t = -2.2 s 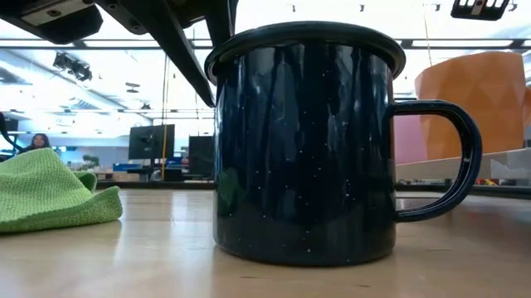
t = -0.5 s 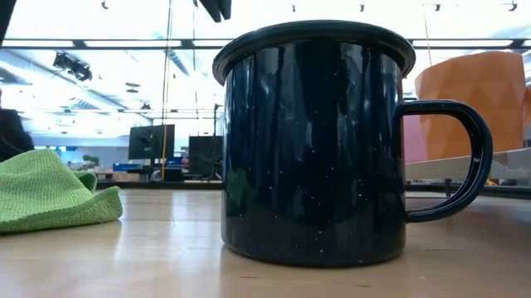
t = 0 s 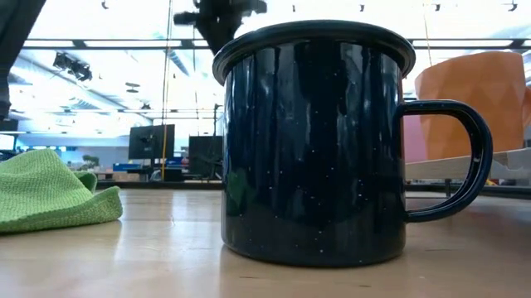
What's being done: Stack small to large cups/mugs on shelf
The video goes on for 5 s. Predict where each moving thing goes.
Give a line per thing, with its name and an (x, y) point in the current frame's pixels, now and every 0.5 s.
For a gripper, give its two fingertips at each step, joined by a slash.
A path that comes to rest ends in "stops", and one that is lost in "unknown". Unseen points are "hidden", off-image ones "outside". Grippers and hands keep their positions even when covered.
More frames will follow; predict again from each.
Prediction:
dark blue speckled enamel mug: (326, 144) (326, 144) (326, 144) (326, 144) (326, 144) (326, 144) (326, 144) (324, 144) (323, 145) (335, 123) (368, 67)
robot's left gripper: (221, 63)/(224, 63) (208, 117)/(209, 117) (186, 135)/(187, 135) (171, 142)/(173, 141) (186, 138)/(188, 137) (189, 138)/(191, 137) stops
robot's right gripper: outside outside outside (321, 3)/(317, 20) (328, 72)/(325, 84) (324, 74)/(321, 88) (308, 105)/(307, 116) (303, 118)/(302, 129) (302, 124)/(302, 129) (276, 96)/(277, 98) (271, 10)/(271, 12)

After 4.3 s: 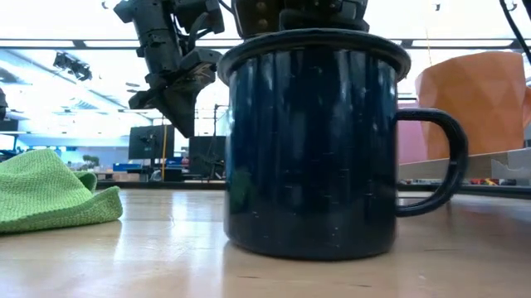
dark blue speckled enamel mug: (322, 145) (355, 89) (388, 33) (447, 0) hidden hidden hidden hidden hidden (529, 56) (529, 67)
robot's right gripper: (296, 120)/(296, 122) (257, 36)/(258, 39) outside/(327, 1) outside outside outside outside outside outside outside outside

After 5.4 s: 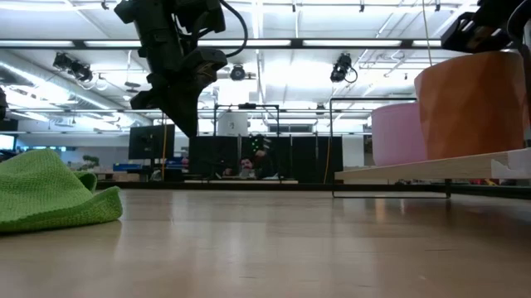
robot's left gripper: (193, 137)/(195, 136) (193, 137)/(194, 136) (193, 136)/(194, 136) (193, 137)/(194, 136) (193, 137)/(195, 136) (193, 137)/(195, 136) (193, 137)/(195, 136) (193, 137)/(195, 136) (212, 112)/(214, 111) outside outside
robot's right gripper: outside outside outside outside outside outside outside/(525, 41) outside outside outside outside

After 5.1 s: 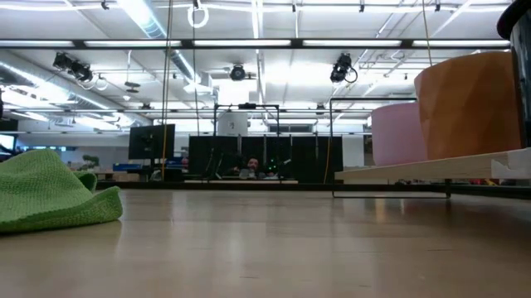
robot's left gripper: outside outside outside outside outside (173, 18)/(172, 15) (169, 37)/(167, 34) (170, 43)/(169, 41) (163, 19)/(162, 16) outside outside

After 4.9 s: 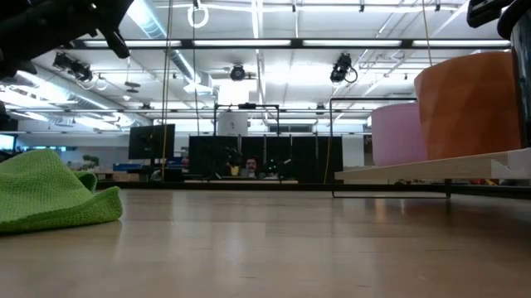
robot's left gripper: outside outside outside (139, 55)/(138, 52) (140, 76)/(139, 74) stops
robot's right gripper: outside outside outside outside outside outside/(479, 3) (498, 12)/(477, 22) stops

